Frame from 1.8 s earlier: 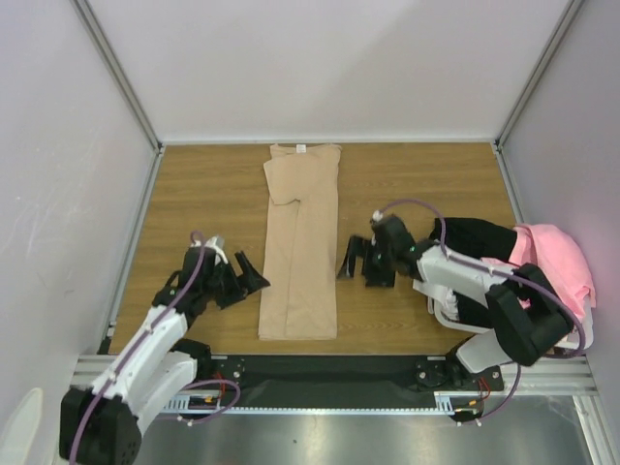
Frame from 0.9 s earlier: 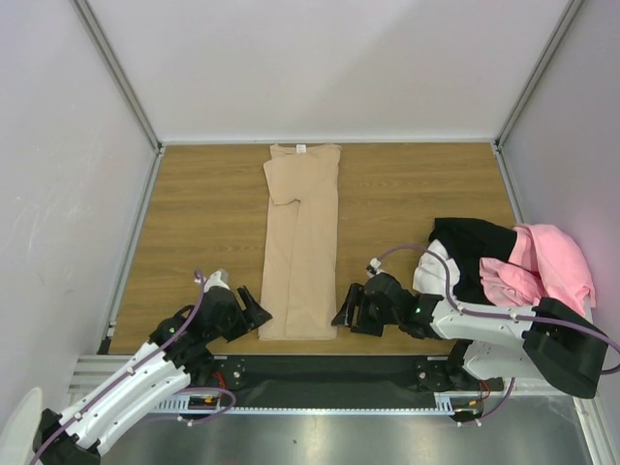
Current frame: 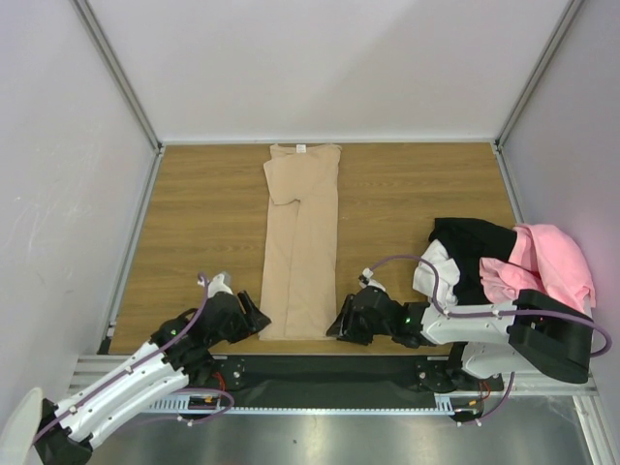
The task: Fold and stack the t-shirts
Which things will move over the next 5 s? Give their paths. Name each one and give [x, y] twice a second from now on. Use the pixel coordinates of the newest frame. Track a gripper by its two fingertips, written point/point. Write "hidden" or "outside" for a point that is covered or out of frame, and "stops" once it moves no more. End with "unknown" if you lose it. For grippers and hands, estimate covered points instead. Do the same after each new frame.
beige t-shirt: [301, 241] [301, 241] [301, 241] [301, 228] [302, 216] [302, 210] [302, 208] [303, 206] stops
robot's left gripper: [252, 328]/[268, 321] [256, 333]/[265, 328] [258, 332]/[258, 332] [257, 316]/[257, 316] [256, 270]/[256, 270] [267, 237]/[267, 237] [269, 222]/[269, 222] [269, 216]/[269, 216] [272, 217]/[272, 217] stops
robot's right gripper: [328, 332]/[338, 336] [330, 333]/[336, 335] [333, 334]/[333, 334] [332, 313]/[332, 313] [336, 255]/[336, 255] [336, 224]/[336, 224] [337, 216]/[337, 216] [334, 212]/[334, 212] [337, 207]/[337, 207] stops

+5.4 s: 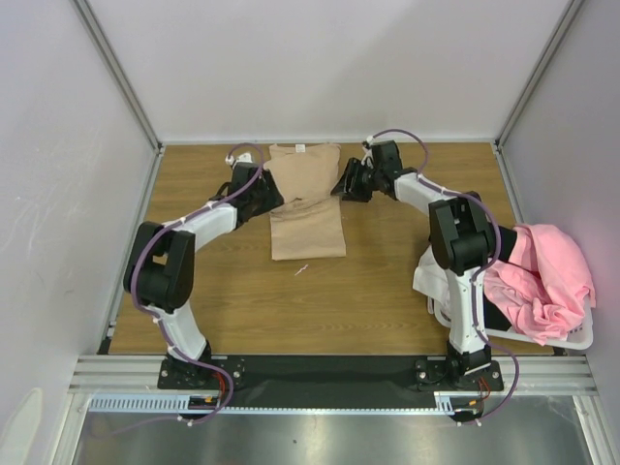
robot's left gripper: [263, 206]/[282, 199] [271, 204]/[294, 198] [273, 257]/[295, 251] [265, 254]/[289, 247] [269, 264]/[292, 261] [272, 252]/[294, 249] [274, 249]/[293, 244] [272, 250]/[292, 244] [276, 249]/[295, 244] [275, 256]/[292, 251] [264, 260]/[286, 256]
robot's right gripper: [332, 194]/[343, 198] [332, 196]/[342, 199] [329, 232]/[338, 234] [327, 233]/[335, 235] [325, 237]/[333, 238] [303, 234]/[310, 235] [301, 237]/[305, 237] stops

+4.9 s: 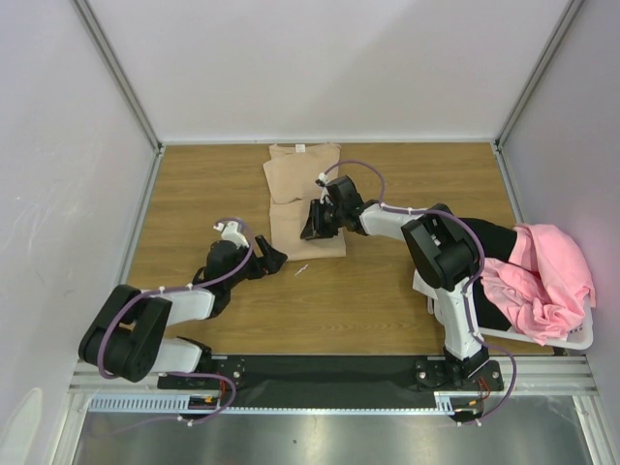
beige t-shirt: [305, 202] [305, 202] [305, 202] [305, 203] [304, 203] [303, 203] [303, 203] [303, 204] [303, 205] [302, 206] [306, 229]
robot's left gripper: [264, 260]/[285, 255] [271, 254]/[285, 253] [269, 254]/[269, 254] [269, 261]/[280, 259] [270, 260]/[270, 260] [253, 259]/[274, 254] [260, 263]/[280, 257] [263, 261]/[280, 257] [267, 258]/[276, 256] [274, 259]/[274, 259] [273, 287]/[273, 287]
robot's right gripper: [301, 237]/[305, 238] [301, 237]/[305, 238] [301, 237]/[305, 238] [301, 237]/[305, 238] [301, 237]/[305, 238] [298, 230]/[313, 230] [334, 254]/[355, 256] [330, 255]/[345, 258] [332, 257]/[341, 259] [336, 261]/[336, 261] [342, 292]/[342, 292]

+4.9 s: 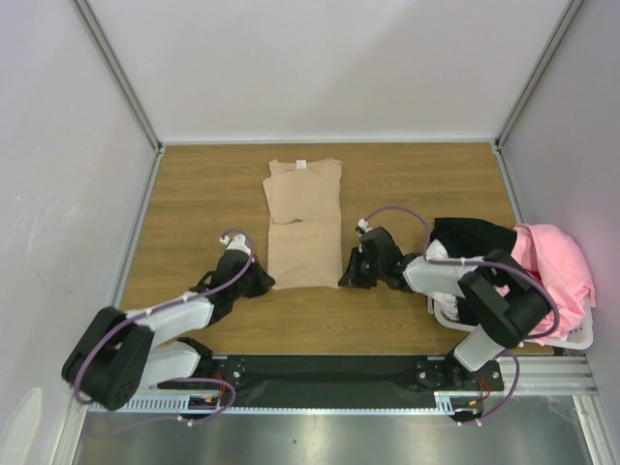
beige t-shirt: [304, 224] [312, 252] [315, 251] [316, 233] [315, 227] [317, 225] [317, 220] stops
robot's left gripper: [273, 281]/[273, 281] [271, 315]/[271, 315] [271, 304]/[271, 304] [274, 236]/[274, 236] [278, 208]/[278, 208] [285, 192]/[285, 192] [288, 184]/[288, 184] [293, 185]/[293, 185] [292, 185]/[292, 185] [278, 160]/[300, 156] [300, 174]/[317, 170]
robot's right gripper: [341, 284]/[341, 284] [348, 324]/[348, 324] [349, 315]/[349, 315] [358, 244]/[358, 244] [357, 216]/[357, 216] [360, 206]/[360, 206] [359, 196]/[359, 196] [360, 200]/[360, 200] [358, 198]/[358, 198] [347, 162]/[362, 165] [340, 193]/[348, 197]

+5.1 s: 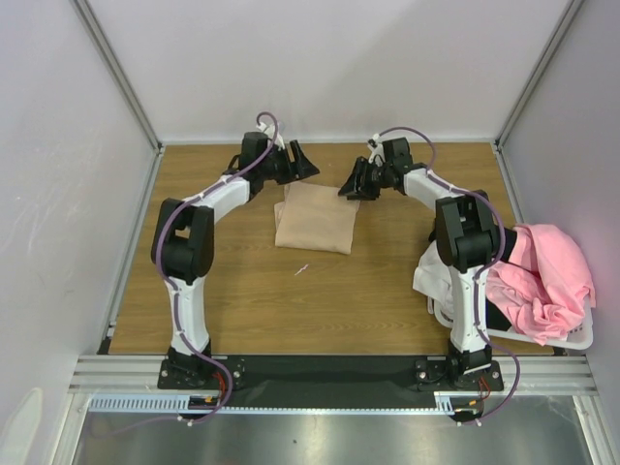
beige t-shirt: [317, 217] [317, 217] [317, 216] [317, 216] [317, 216] [317, 216] [310, 213] [281, 205] [233, 192] [203, 180] [189, 175]
robot's left gripper: [303, 176]/[318, 171] [298, 187]/[314, 179] [296, 182]/[313, 175] [270, 177]/[295, 171] [273, 208]/[300, 205] [277, 211]/[301, 208] [287, 209]/[289, 208] [253, 201]/[255, 201] [203, 187]/[205, 187] [162, 172]/[164, 172] [159, 166]/[160, 166]
robot's right gripper: [340, 194]/[348, 197] [344, 192]/[352, 195] [344, 187]/[353, 191] [369, 146]/[390, 157] [402, 153]/[427, 164] [404, 160]/[429, 171] [407, 158]/[433, 169] [415, 149]/[441, 161] [416, 152]/[441, 165] stops

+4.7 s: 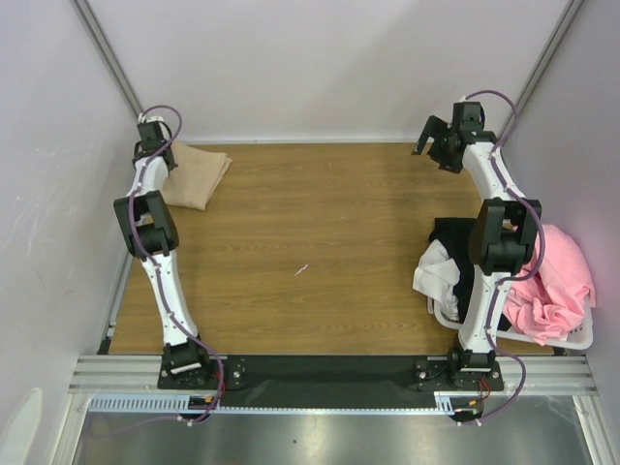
robot's left gripper: [162, 167]/[164, 167] [158, 170]/[160, 169] [149, 179]/[173, 170] [165, 135]/[194, 128] [198, 156]/[222, 148] [205, 165]/[228, 155] [190, 149]/[218, 139] [165, 154]/[198, 143] [167, 216]/[199, 204] [177, 232]/[208, 220] [179, 237]/[210, 226]
robot's right gripper: [413, 153]/[439, 166] [413, 153]/[438, 166] [406, 150]/[431, 163] [401, 146]/[426, 158] [419, 134]/[445, 148] [420, 135]/[446, 148] [430, 127]/[458, 141] [446, 131]/[477, 145] [433, 209]/[460, 223] [433, 214]/[459, 228] [432, 217]/[459, 231]

